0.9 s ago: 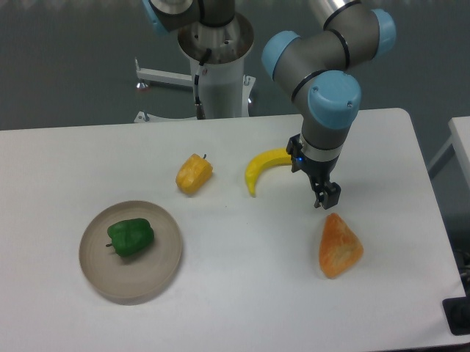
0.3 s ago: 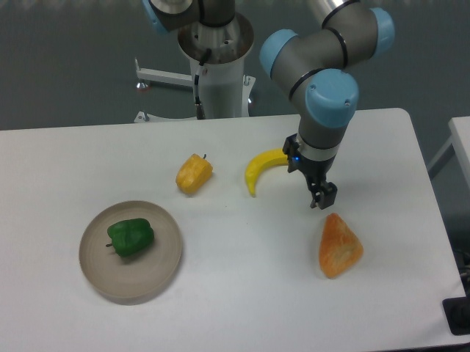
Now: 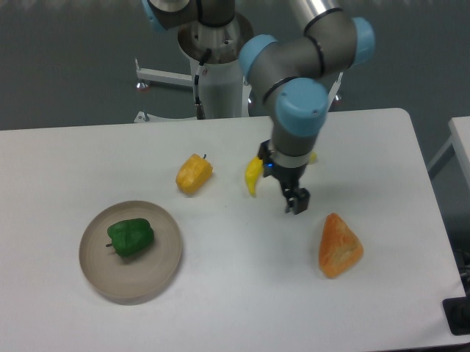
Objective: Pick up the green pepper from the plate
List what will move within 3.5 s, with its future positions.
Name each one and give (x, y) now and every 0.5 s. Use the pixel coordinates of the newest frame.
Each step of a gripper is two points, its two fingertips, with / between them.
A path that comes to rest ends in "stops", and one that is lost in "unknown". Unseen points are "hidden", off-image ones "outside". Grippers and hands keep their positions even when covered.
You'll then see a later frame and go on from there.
green bell pepper: (131, 237) (131, 237) (131, 237) (131, 237) (135, 234) (141, 231) (215, 214) (289, 197)
gripper: (284, 209)/(263, 177) (214, 226)/(191, 195) (150, 235)/(132, 202) (132, 250)/(113, 217) (131, 258)/(112, 227) (123, 246)/(117, 235) (206, 229)/(196, 221) (296, 204)/(286, 195)

